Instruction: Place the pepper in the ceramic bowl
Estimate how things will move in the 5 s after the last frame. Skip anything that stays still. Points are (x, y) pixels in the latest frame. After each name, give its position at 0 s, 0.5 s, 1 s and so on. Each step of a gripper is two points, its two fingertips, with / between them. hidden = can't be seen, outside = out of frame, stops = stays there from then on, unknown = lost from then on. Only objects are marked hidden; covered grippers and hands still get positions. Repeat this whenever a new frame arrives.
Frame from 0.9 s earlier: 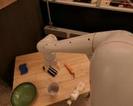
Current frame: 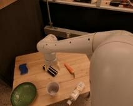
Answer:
robot's right gripper: (46, 70)/(59, 68) (46, 70)/(59, 68) (46, 70)/(59, 68) (51, 67)/(64, 65) (60, 65)/(73, 63) (62, 66)/(74, 63) (71, 68)/(81, 64) (67, 71)/(76, 66) (65, 72)/(73, 66) (65, 70)/(74, 65) (65, 70)/(73, 66)

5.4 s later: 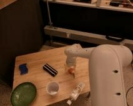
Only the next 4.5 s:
orange pepper: (70, 69) (70, 69) (69, 69) (61, 66) (51, 66) (41, 74) (38, 77) (31, 81) (24, 85) (21, 88)
robot's right gripper: (65, 71)/(73, 66) (66, 72)/(72, 68) (69, 70)/(70, 70) (62, 65)/(63, 64) (52, 65)/(53, 64) (41, 75)/(42, 75) (39, 77)/(39, 77) (34, 81)/(35, 80) (21, 86)/(22, 85) (21, 92)/(26, 85)

